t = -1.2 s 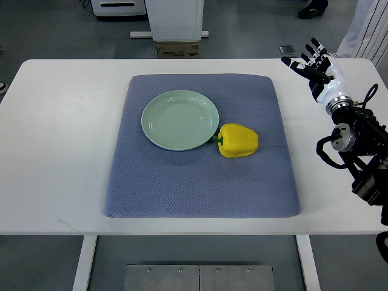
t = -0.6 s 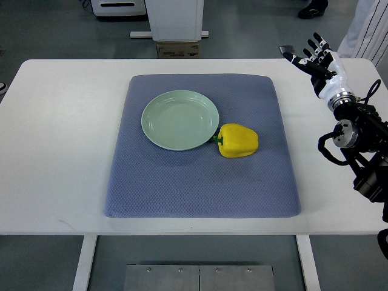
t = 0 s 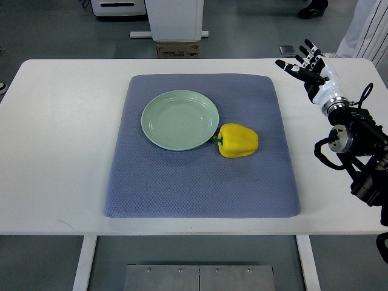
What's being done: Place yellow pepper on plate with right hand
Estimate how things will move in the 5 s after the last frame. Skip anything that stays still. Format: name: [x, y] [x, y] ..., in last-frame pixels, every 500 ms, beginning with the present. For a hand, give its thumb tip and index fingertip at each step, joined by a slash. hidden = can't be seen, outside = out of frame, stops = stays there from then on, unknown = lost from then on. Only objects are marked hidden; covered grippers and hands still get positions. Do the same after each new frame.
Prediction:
yellow bell pepper: [237, 141] [237, 141] [237, 141] [237, 141] [237, 141] [237, 141] [237, 141] [237, 141] [238, 136] [235, 120] [207, 103]
five-fingered robot hand: [276, 62]/[306, 40] [269, 65]/[298, 42] [262, 67]/[290, 40] [248, 86]/[261, 43] [235, 116]/[231, 61] [232, 149]/[211, 94] [234, 159]/[211, 108] [233, 159]/[213, 115] [232, 152]/[218, 121] [227, 137]/[215, 105] [198, 120]/[188, 86]

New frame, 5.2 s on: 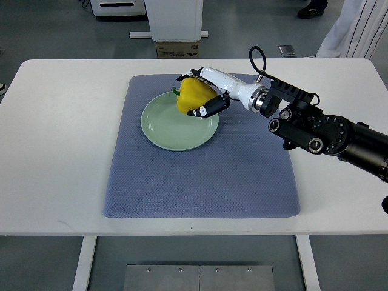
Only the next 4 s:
yellow bell pepper: [196, 96] [182, 104] [184, 114] [189, 115] stops
five-fingered robot hand: [187, 113]/[177, 79] [175, 122]/[163, 88] [177, 131]/[163, 99] [181, 130]/[168, 95] [179, 121]/[172, 66] [209, 100]/[221, 56] [237, 83]/[265, 49] [255, 76]/[286, 57] [261, 75]/[292, 62]

